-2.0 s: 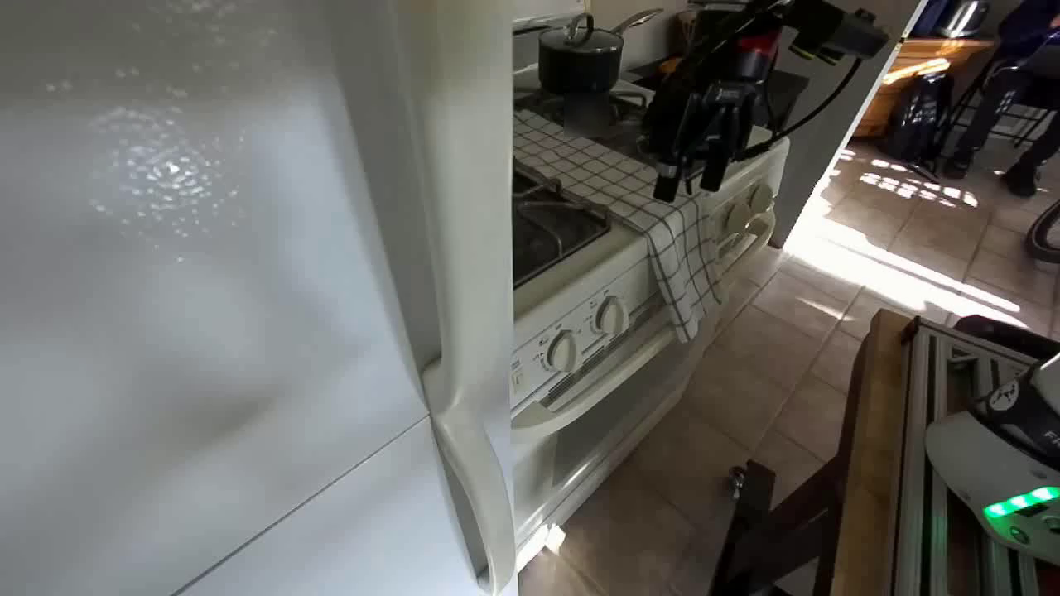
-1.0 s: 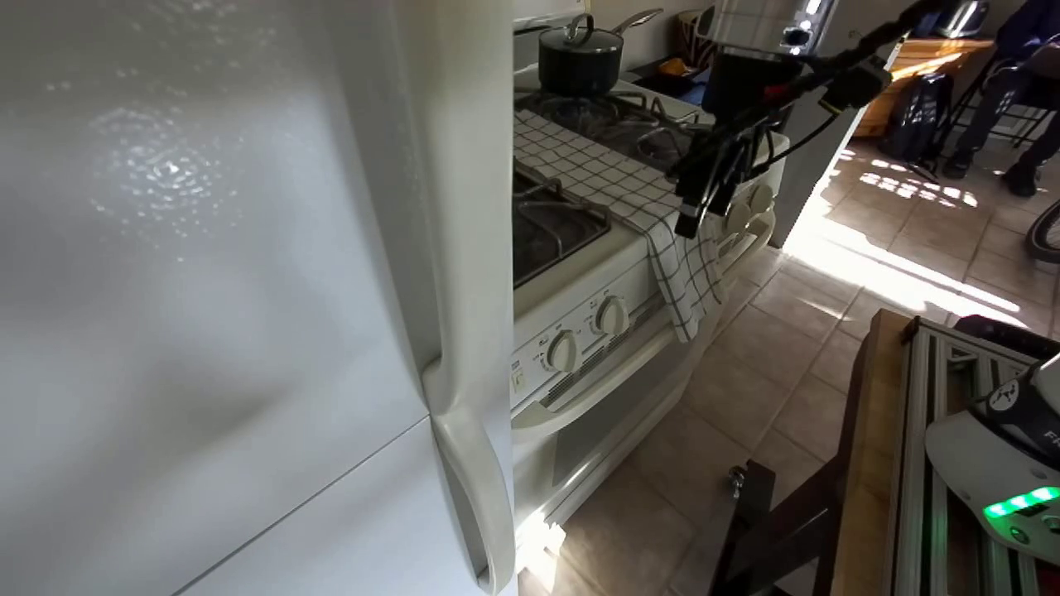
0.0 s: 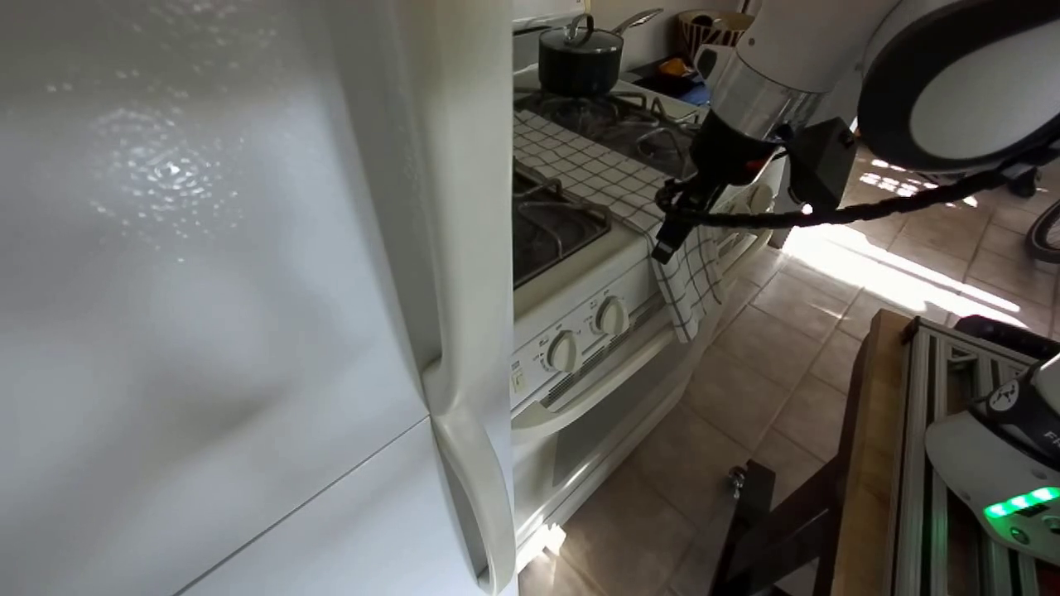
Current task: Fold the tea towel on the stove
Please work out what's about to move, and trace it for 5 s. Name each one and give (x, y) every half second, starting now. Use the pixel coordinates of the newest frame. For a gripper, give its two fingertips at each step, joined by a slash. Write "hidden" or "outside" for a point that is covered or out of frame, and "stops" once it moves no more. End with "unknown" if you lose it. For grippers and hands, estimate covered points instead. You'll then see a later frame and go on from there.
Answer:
gripper: (686, 221)/(660, 258) (703, 244)/(676, 285) (702, 275)/(677, 318) (694, 292)/(669, 335) (698, 298)/(677, 343) (694, 307)/(676, 353) (687, 302)/(670, 347) (682, 313)/(670, 339) (673, 326)/(672, 327) (677, 324)/(676, 325) (671, 296)/(670, 298)

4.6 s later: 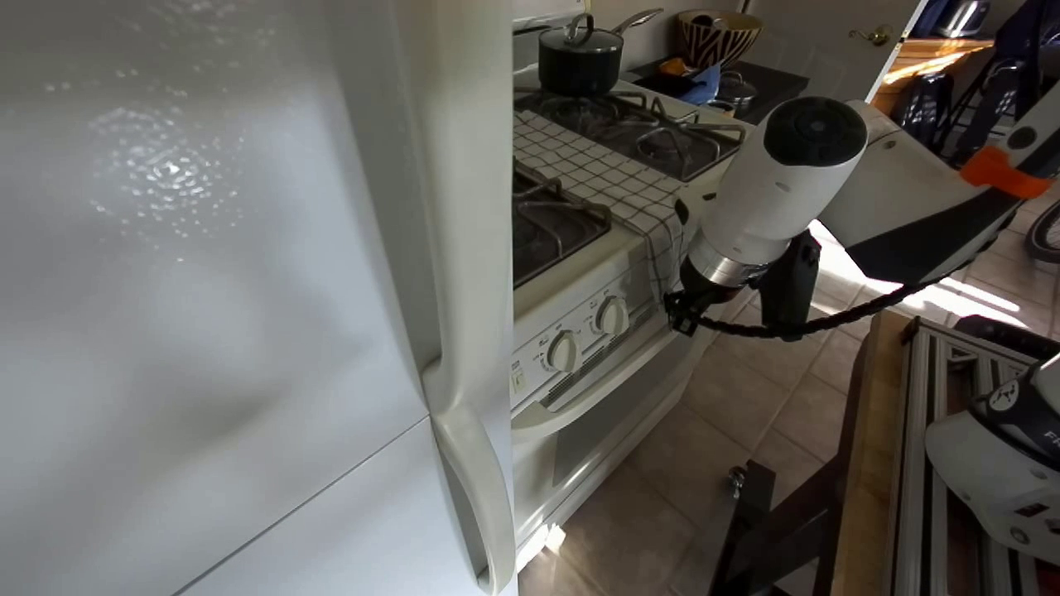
white checked tea towel: (626, 194) (624, 192) (621, 191) (619, 189) (618, 184) (616, 179) (611, 175) (608, 171) (603, 165) (597, 159) (592, 154)
gripper: (678, 320)/(677, 321) (669, 289)/(668, 290) (668, 284)/(667, 285) (661, 263)/(661, 264) (688, 230)/(687, 232) (683, 192)/(683, 194) (660, 169)/(660, 171) (658, 168)/(657, 170) (645, 136)/(645, 137) (629, 117)/(630, 119) (608, 100)/(609, 102)

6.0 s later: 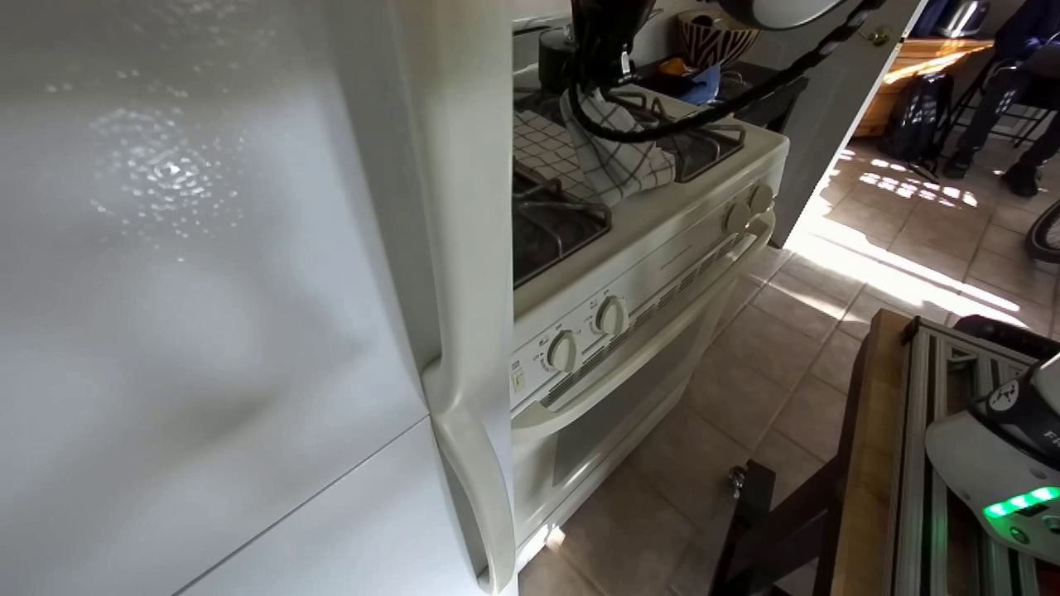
white checked tea towel: (585, 149) (577, 145) (568, 141) (564, 140) (559, 138) (555, 137) (553, 137) (552, 138) (552, 141) stops
gripper: (586, 84)/(587, 86) (569, 78)/(570, 79) (552, 65)/(553, 66) (539, 56)/(540, 57) (531, 53)/(532, 54) (529, 51)/(530, 52) (527, 51)/(528, 52) (521, 50)/(522, 51) (518, 61)/(518, 62) (499, 63)/(506, 74) (479, 25)/(498, 65)

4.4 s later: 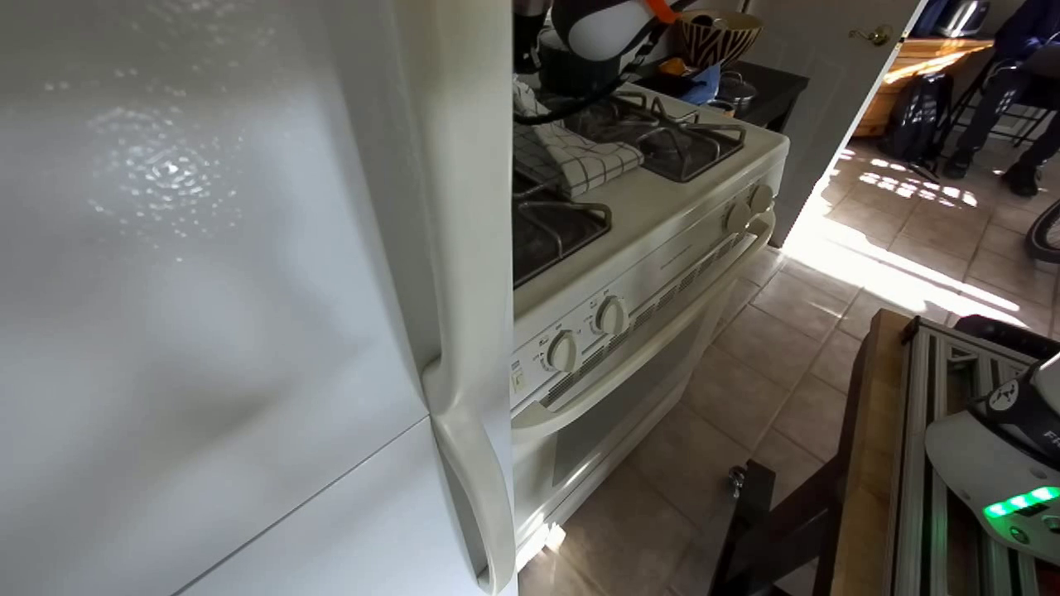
gripper: (506, 66)/(509, 71) (478, 34)/(496, 68) outside/(549, 44) outside/(574, 44) (594, 46)/(625, 78) (631, 70)/(674, 96) (619, 103)/(656, 136) (600, 124)/(633, 161) (588, 148)/(615, 180) (590, 171)/(600, 182) (588, 161)/(590, 163)

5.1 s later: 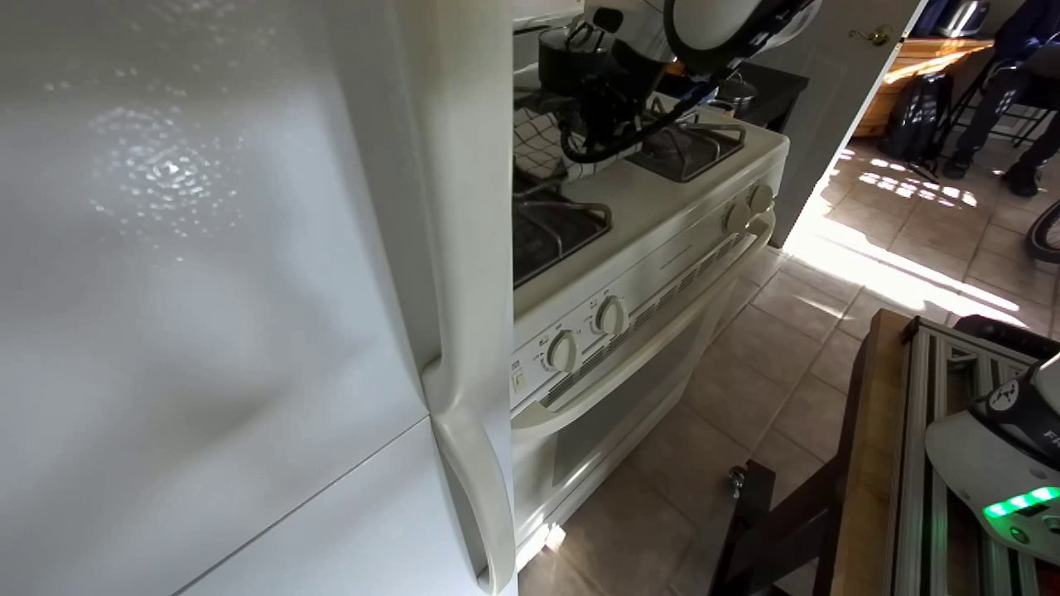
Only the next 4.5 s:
white checked tea towel: (555, 142) (550, 132) (548, 129) (539, 126) (531, 124) stops
gripper: (587, 155)/(588, 157) (569, 111)/(571, 113) (565, 111)/(567, 113) (532, 98)/(534, 101) (506, 103)/(507, 106) (494, 95)/(495, 97) (490, 79)/(495, 99) (509, 46)/(513, 90) (528, 32)/(525, 75) (539, 16)/(529, 58)

